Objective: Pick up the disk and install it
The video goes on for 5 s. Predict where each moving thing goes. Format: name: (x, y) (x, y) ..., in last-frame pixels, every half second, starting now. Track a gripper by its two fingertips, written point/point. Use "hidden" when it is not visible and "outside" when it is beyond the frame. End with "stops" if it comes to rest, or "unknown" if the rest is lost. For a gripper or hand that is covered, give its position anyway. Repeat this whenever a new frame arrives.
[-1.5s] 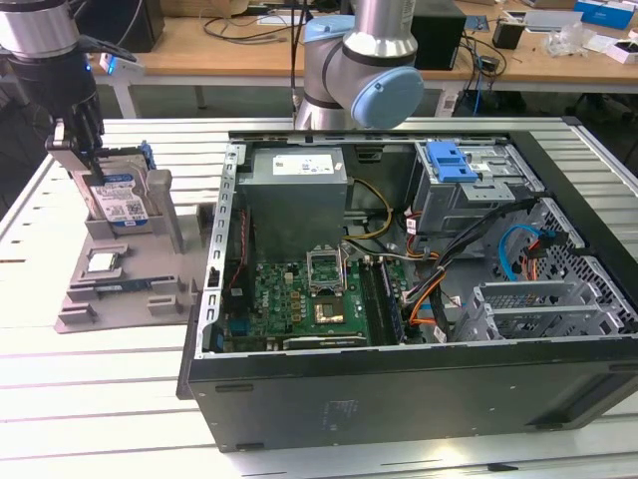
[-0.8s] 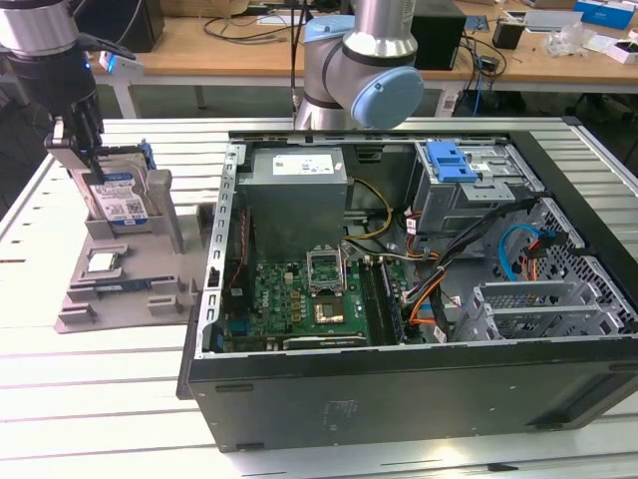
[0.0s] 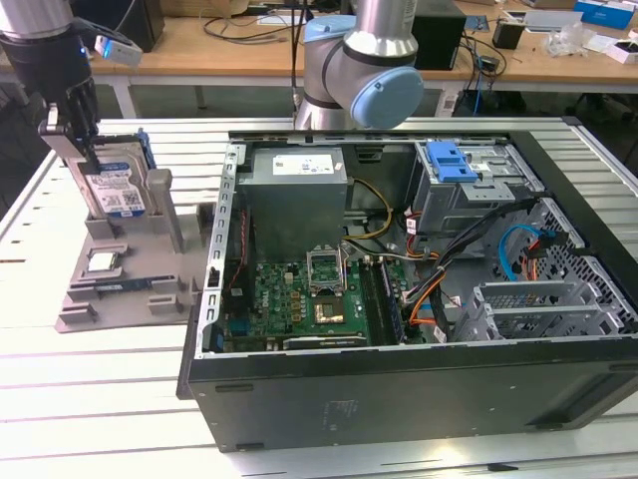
hard disk in blue caddy: (115, 181) (113, 176) (111, 172) (110, 168) (108, 163) (107, 159) (105, 156) (103, 153) (103, 150) (102, 147) (101, 144)
gripper: (96, 162)/(92, 174) (95, 158)/(90, 170) (92, 152)/(88, 164) (89, 142)/(84, 154) (88, 140)/(84, 152) (87, 137)/(82, 149) (86, 133)/(81, 145) (83, 126)/(78, 138) (81, 122)/(76, 134) stops

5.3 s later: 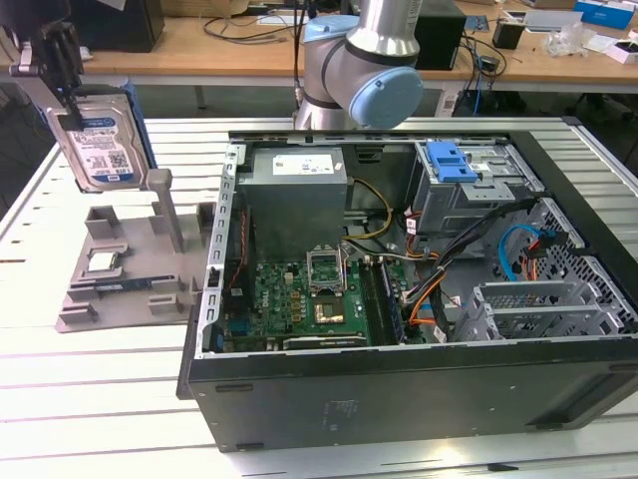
hard disk in blue caddy: (101, 143) (100, 141) (99, 140) (99, 138) (95, 128) (92, 120) (90, 114) (88, 109) (87, 106) (85, 99) (82, 92)
gripper: (79, 118)/(74, 130) (79, 116)/(74, 128) (78, 114)/(73, 126) (78, 112)/(73, 124) (72, 99)/(67, 110) (69, 91)/(63, 103) (67, 87)/(62, 99) (65, 81)/(59, 93) (63, 77)/(57, 89) (61, 72)/(55, 83) (57, 64)/(51, 75)

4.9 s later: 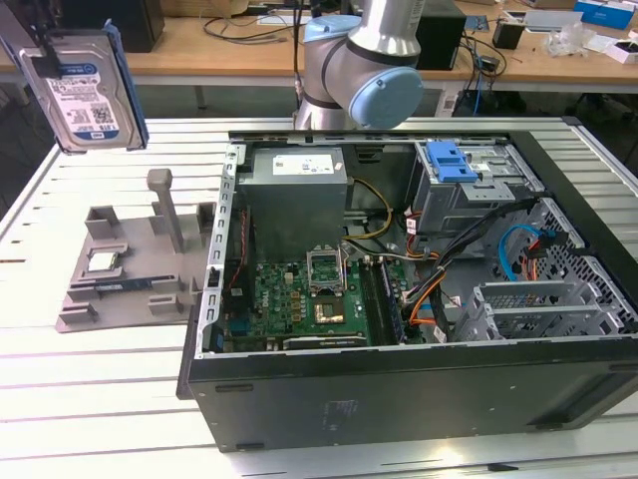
hard disk in blue caddy: (83, 94) (79, 85) (75, 76) (67, 55) (59, 35) (53, 19) (51, 6) (64, 6) (78, 5) (92, 5) (106, 5)
gripper: (58, 66)/(52, 77) (53, 54)/(46, 65) (51, 47)/(44, 58) (43, 29)/(35, 39) (33, 5)/(25, 14) outside outside outside outside outside outside

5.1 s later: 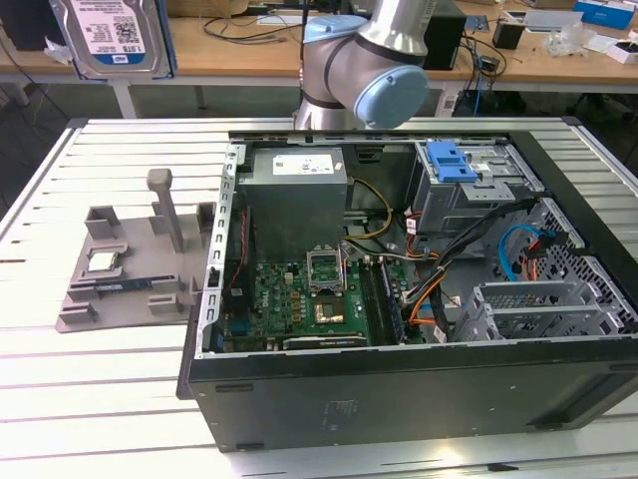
hard disk in blue caddy: (109, 5) (134, 5) (160, 5) (185, 5) (207, 5) (223, 5) (239, 5) (256, 5) (273, 5) (290, 5) (309, 5)

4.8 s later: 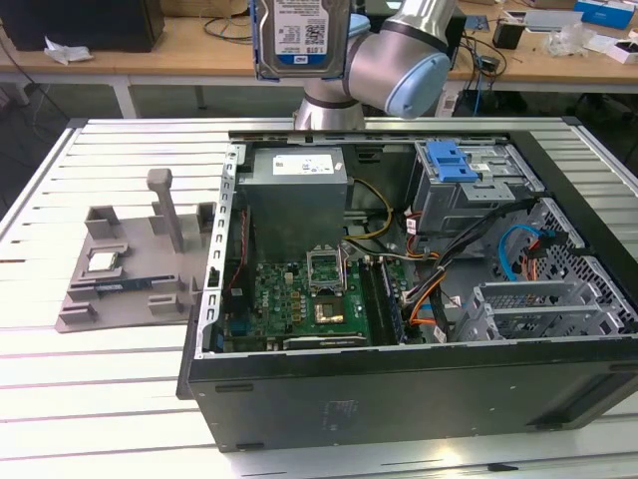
hard disk in blue caddy: (301, 5) (321, 5) (340, 5) (359, 5) (377, 5) (391, 5) (404, 5) (418, 5) (432, 5) (445, 5) (461, 6)

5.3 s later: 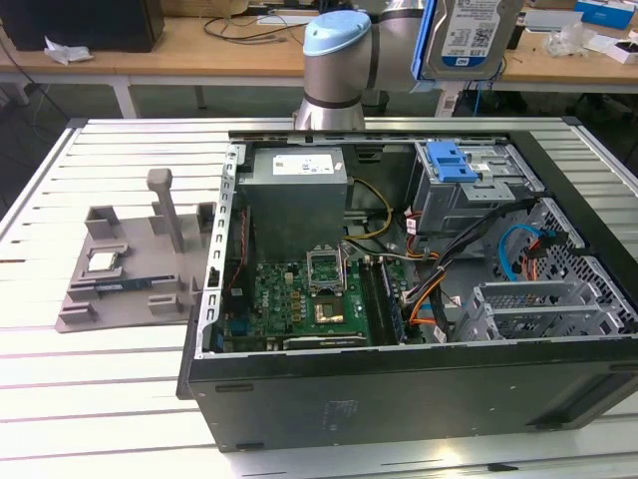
hard disk in blue caddy: (472, 6) (479, 6) (486, 7) (494, 7) (499, 7) (500, 7) (501, 9) (506, 13) (510, 16) (514, 19) (516, 21)
gripper: outside outside outside outside outside outside outside outside outside outside outside/(516, 1)

